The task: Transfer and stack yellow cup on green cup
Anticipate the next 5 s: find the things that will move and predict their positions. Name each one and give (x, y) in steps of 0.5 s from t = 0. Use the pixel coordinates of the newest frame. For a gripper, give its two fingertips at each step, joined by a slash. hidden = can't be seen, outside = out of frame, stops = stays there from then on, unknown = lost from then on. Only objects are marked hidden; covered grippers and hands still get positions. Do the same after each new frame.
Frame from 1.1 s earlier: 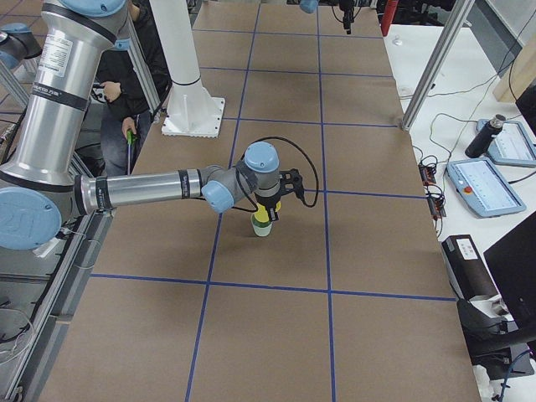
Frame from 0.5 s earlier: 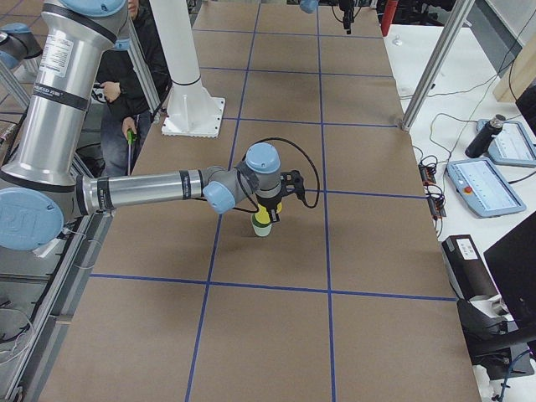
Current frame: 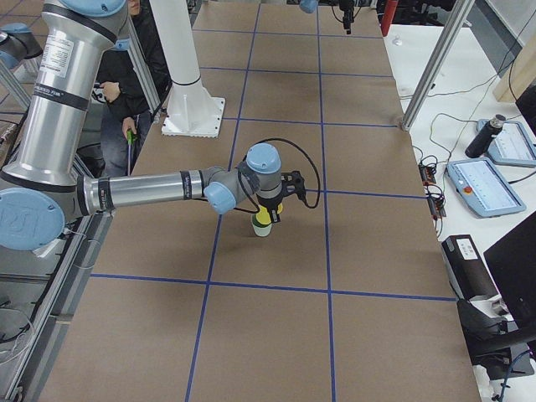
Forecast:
yellow cup: (267, 212) (265, 215) (263, 219) stops
robot's left gripper: (352, 20)/(349, 31) (352, 20)/(349, 31) (353, 17)/(350, 28) outside/(347, 11) outside outside outside outside outside stops
robot's right gripper: (273, 214)/(274, 215) (272, 206)/(276, 221) (272, 200)/(277, 224) (275, 209)/(279, 233) (276, 215)/(278, 241) (281, 222)/(281, 248) (289, 227)/(287, 254) (294, 229)/(291, 257) (288, 233)/(285, 262) (279, 239)/(277, 268) (277, 241)/(274, 270)

